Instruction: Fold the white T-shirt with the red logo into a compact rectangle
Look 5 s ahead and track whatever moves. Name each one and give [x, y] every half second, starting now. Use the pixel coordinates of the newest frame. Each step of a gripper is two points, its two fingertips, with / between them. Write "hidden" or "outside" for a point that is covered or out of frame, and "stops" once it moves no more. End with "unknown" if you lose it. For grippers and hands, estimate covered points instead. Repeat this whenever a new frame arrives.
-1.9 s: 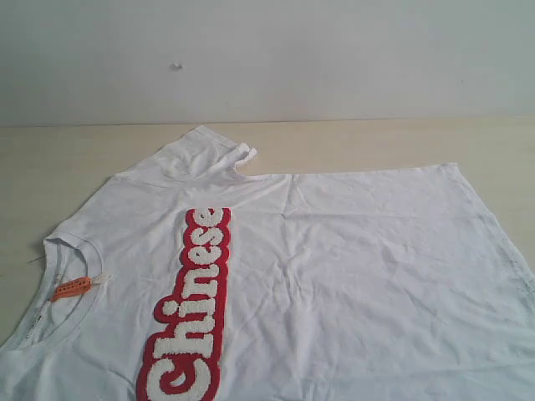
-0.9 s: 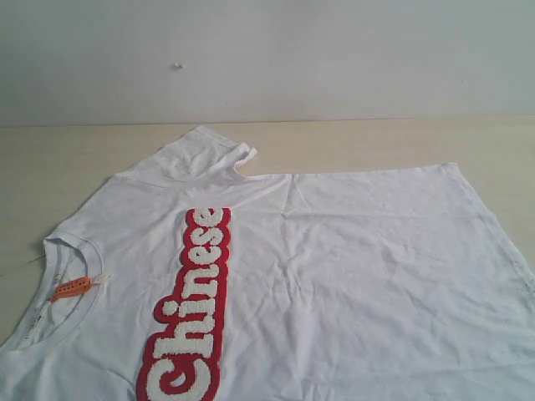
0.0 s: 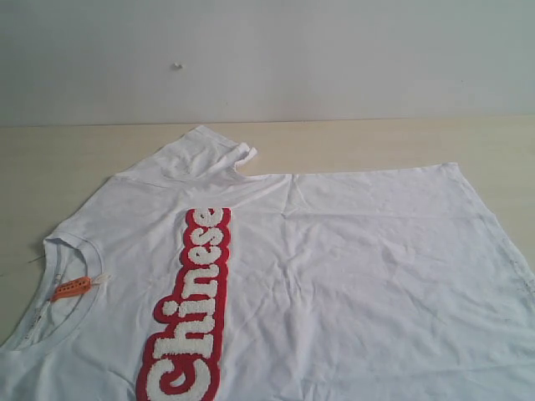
robot's left gripper: outside [56, 247]/[56, 247] [28, 255]/[11, 324] [46, 277]/[29, 335] [51, 266]/[34, 323] [52, 261]/[35, 318] [54, 272]/[35, 328] [55, 279]/[34, 335] stops
robot's right gripper: outside [504, 137]/[514, 127] outside [528, 285]/[511, 224] [518, 249]/[508, 196] [520, 292]/[497, 217] outside/[516, 239] [528, 322]/[500, 256] [533, 304]/[511, 237] [528, 312]/[505, 247] [530, 315]/[506, 251]

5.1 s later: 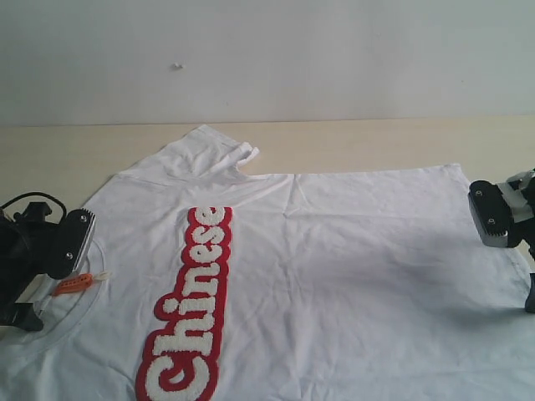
robot's left gripper: [56, 280]/[36, 335] [60, 266]/[48, 320] [38, 256]/[20, 308] [50, 273]/[27, 321] [65, 272]/[42, 320] [64, 261]/[42, 309] [61, 270]/[38, 318] [60, 272]/[37, 320] [57, 279]/[39, 315] [51, 293]/[47, 301] [50, 293]/[46, 301]
robot's right gripper: [530, 315]/[506, 251] [528, 315]/[505, 251] [527, 315]/[504, 251] [527, 315]/[504, 251] [526, 315]/[503, 251] [519, 313]/[500, 249] [508, 310]/[494, 247] [513, 310]/[497, 248] [513, 310]/[497, 248] [512, 310]/[497, 247] [512, 294]/[502, 255]

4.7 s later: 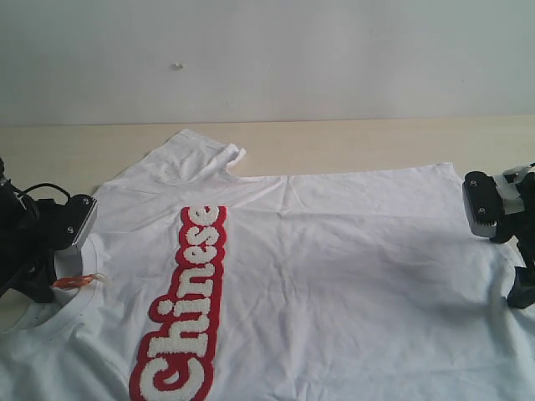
white T-shirt with red logo: [270, 289] [267, 286] [265, 282] [262, 279] [202, 224] [198, 161] [201, 170] [203, 178] [206, 186] [211, 206] [211, 178]
robot's left gripper: [51, 293]/[47, 301] [50, 293]/[46, 301] [50, 294]/[46, 302] [37, 273]/[33, 281] outside outside outside outside outside outside outside
robot's right gripper: [512, 310]/[497, 247] [511, 275]/[510, 271] [509, 274]/[508, 272] [496, 248]/[496, 246] [482, 144]/[482, 142] [503, 68]/[504, 65] outside [530, 21]/[532, 19] [503, 79]/[505, 77] [481, 110]/[483, 110] [465, 120]/[466, 119]

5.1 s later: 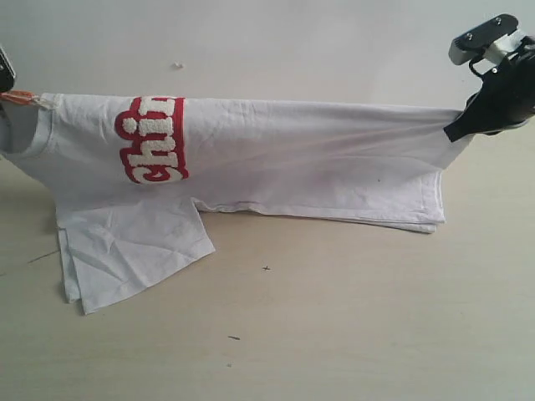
white T-shirt with red logo: [211, 174] [217, 186] [249, 239] [220, 263] [196, 240] [202, 202] [206, 179] [201, 181] [199, 182] [206, 188] [209, 191]
robot's left gripper: outside outside outside outside outside [14, 97]/[20, 104] [12, 93]/[30, 111] [11, 99]/[30, 116] outside/[25, 99] outside/[24, 85] [91, 186]/[109, 195]
robot's right gripper: [461, 131]/[462, 130] [443, 127]/[445, 127] [497, 104]/[499, 103] [493, 120]/[495, 121] [438, 163]/[440, 163] [429, 129]/[431, 128] [412, 76]/[437, 82] [388, 143]/[388, 143] [389, 192]/[389, 191] [393, 194]/[394, 194] [395, 196]/[396, 196]

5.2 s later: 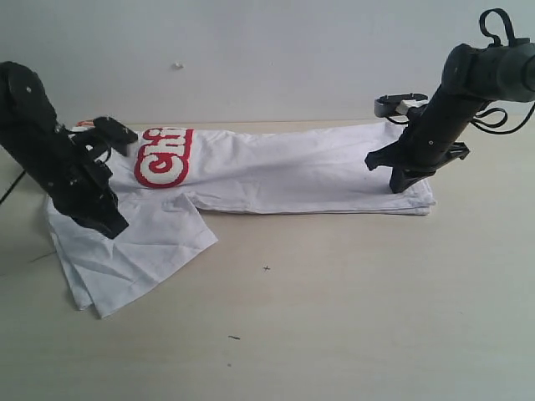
white T-shirt with red logo: [210, 191] [203, 219] [189, 259] [180, 266] [176, 268] [176, 268] [176, 268] [173, 250] [172, 244] stops
robot's left gripper: [115, 230]/[117, 232] [88, 301]/[88, 301] [60, 382]/[60, 382] [69, 264]/[70, 264] [73, 212]/[73, 212] [76, 149]/[77, 150] [151, 236]/[152, 236] [155, 200]/[156, 200] [143, 186]/[143, 186] [106, 320]/[106, 321] [116, 348]/[139, 387]
robot's right gripper: [395, 196]/[396, 196] [398, 203]/[399, 203] [403, 242]/[403, 242] [400, 256]/[400, 256] [400, 256]/[400, 256] [400, 231]/[400, 231] [378, 169]/[378, 169] [375, 190]/[376, 190] [381, 161]/[381, 161] [376, 167]/[376, 167] [374, 178]/[374, 178]

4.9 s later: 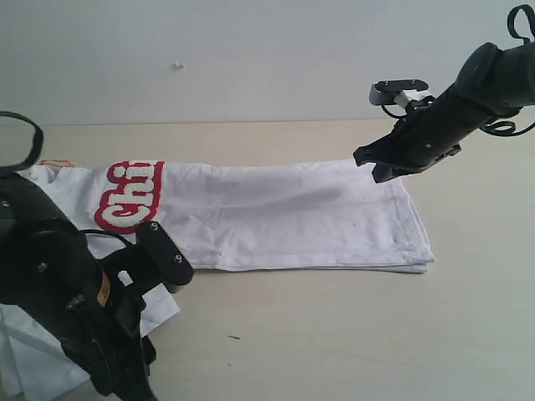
robot's left gripper: [121, 345]/[144, 385] [102, 336]/[119, 365] [79, 327]/[79, 330] [125, 183]/[124, 188] [141, 155]/[135, 183] [134, 158]/[146, 171] [151, 187]/[163, 226] [166, 215]/[163, 244] [183, 204]/[183, 233] [136, 247]/[149, 274] [77, 375]/outside

